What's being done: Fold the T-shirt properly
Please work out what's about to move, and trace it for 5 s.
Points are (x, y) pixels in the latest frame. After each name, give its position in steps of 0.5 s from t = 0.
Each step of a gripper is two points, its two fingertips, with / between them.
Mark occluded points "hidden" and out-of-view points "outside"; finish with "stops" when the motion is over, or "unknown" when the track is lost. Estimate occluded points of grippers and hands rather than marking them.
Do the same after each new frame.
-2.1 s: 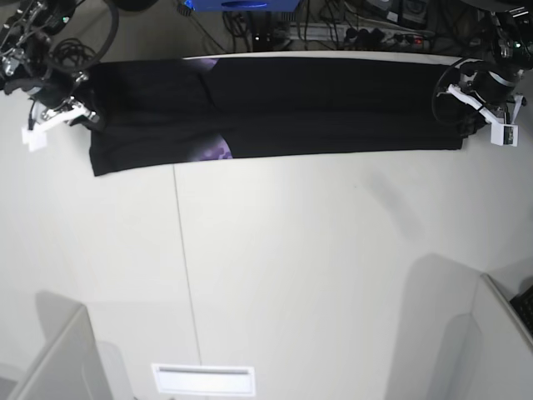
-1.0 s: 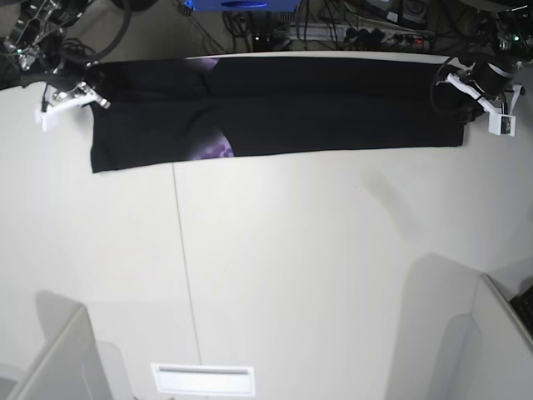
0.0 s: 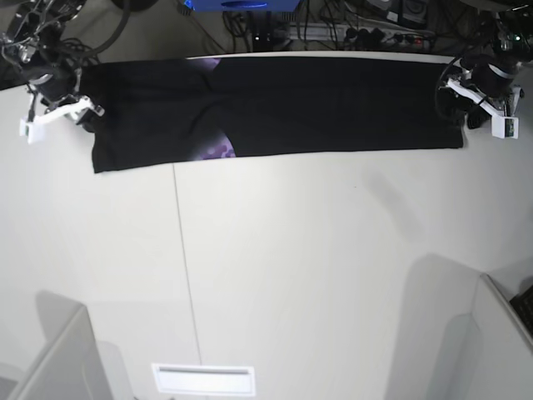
black T-shirt with sun print: (272, 109) (272, 109) (277, 143) (278, 148) (278, 148) (278, 148) (278, 148) (286, 146) (300, 145) (308, 146) (296, 147)
robot's left gripper: (465, 127)/(448, 126) (448, 115)/(448, 115) (443, 145)/(443, 145) (451, 173)/(450, 173) (490, 150)/(490, 150) (486, 131)/(460, 137) (462, 137)/(438, 142) (445, 136)/(443, 137) (468, 136)/(465, 136) (478, 139)/(475, 139) (445, 139)/(441, 139)
robot's right gripper: (95, 135)/(83, 126) (124, 119)/(124, 119) (129, 158)/(128, 158) (127, 172)/(127, 172) (118, 189)/(118, 189) (120, 181)/(120, 181) (121, 173)/(121, 173) (120, 168)/(120, 168) (122, 165)/(122, 165) (129, 160)/(129, 160) (130, 160)/(129, 160)

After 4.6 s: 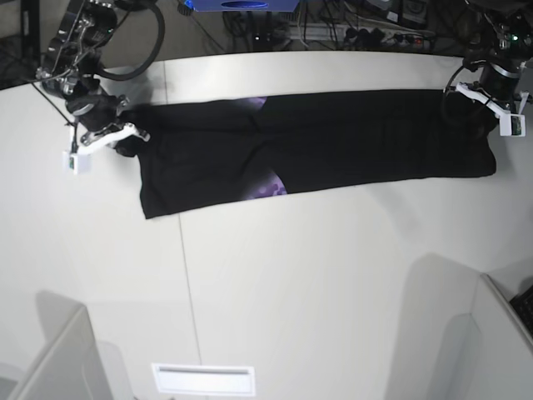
black T-shirt with sun print: (310, 146) (293, 147) (278, 148) (272, 148) (267, 148) stops
robot's left gripper: (475, 138)/(471, 138) (434, 138)/(430, 137) (382, 144)/(379, 143) (351, 150)/(348, 149) (333, 147)/(330, 146) (333, 147)/(330, 146) (323, 153)/(320, 152) (321, 149)/(318, 148) (318, 147)/(315, 146) (326, 150)/(306, 145) (296, 156)/(262, 141)
robot's right gripper: (129, 160)/(129, 160) (130, 158)/(130, 158) (130, 158)/(130, 158) (130, 158)/(130, 158) (133, 152)/(133, 152) stops

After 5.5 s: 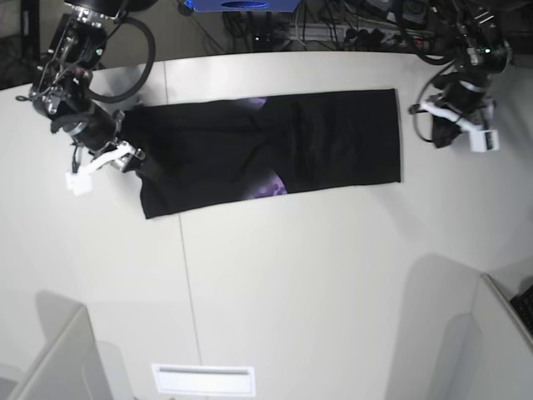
black T-shirt with sun print: (265, 148) (265, 148) (265, 148) (266, 148) (267, 148) (268, 146) (263, 153) (263, 158) (278, 157) (299, 158) (314, 159)
robot's left gripper: (444, 146)/(443, 146) (500, 114)/(500, 114) (473, 117)/(473, 117) (453, 126)/(452, 126) (419, 137)/(419, 137) (408, 144)/(408, 144) (402, 138)/(401, 138) (414, 153)/(414, 153) (387, 162)/(387, 162) (378, 162)/(378, 162) (379, 162)/(379, 162)
robot's right gripper: (153, 184)/(139, 175) (145, 191)/(125, 178) (140, 179)/(121, 163) (166, 177)/(143, 166) (200, 168)/(175, 162) (181, 161)/(179, 160) (167, 170)/(164, 170) (193, 183)/(190, 184) (219, 188)/(216, 189) (268, 184)/(265, 185) (301, 183)/(298, 184)

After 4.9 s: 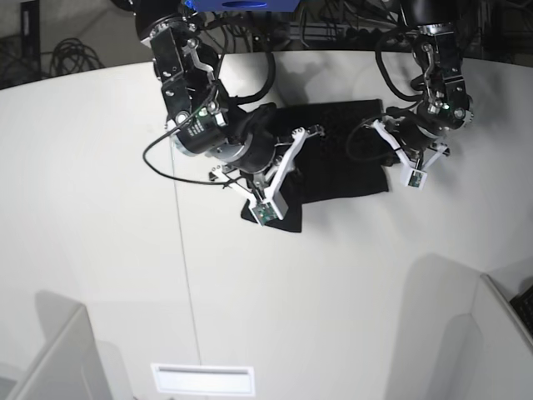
black T-shirt with sun print: (311, 159) (323, 157) (323, 157) (328, 157) (327, 157) (328, 156) (328, 155) (328, 153) (327, 154) (329, 151) (336, 147)
robot's left gripper: (379, 162)/(379, 162) (380, 162)/(380, 162) (380, 161)/(379, 161) (379, 159)/(379, 159) (380, 159)/(379, 159) (381, 160)/(380, 160) (381, 160)/(381, 159) (402, 149)/(402, 149) (433, 126)/(433, 126) (459, 105)/(458, 105) (459, 87)/(459, 87)
robot's right gripper: (299, 183)/(295, 184) (321, 172)/(317, 173) (328, 175)/(325, 176) (349, 184)/(345, 185) (347, 180)/(343, 181) (355, 173)/(351, 174) (363, 163)/(359, 165) (360, 170)/(357, 171) (356, 169)/(352, 170) (390, 152)/(358, 162) (443, 126)/(416, 154)

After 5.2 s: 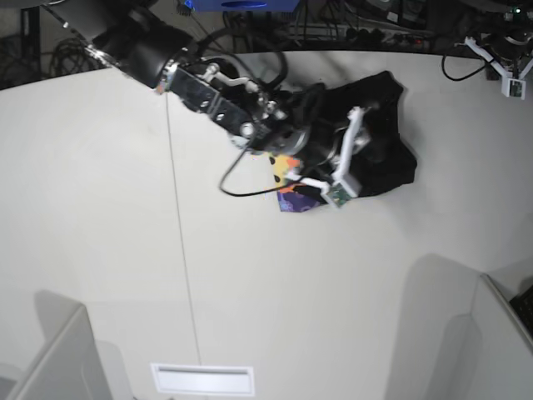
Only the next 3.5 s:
robot's left gripper: (488, 80)/(487, 80) (498, 97)/(498, 97) (508, 87)/(508, 87) (441, 23)/(441, 23) outside outside outside outside
robot's right gripper: (381, 163)/(362, 178) (212, 185)/(211, 185) (136, 159)/(136, 159) (91, 93)/(90, 93) outside outside outside outside

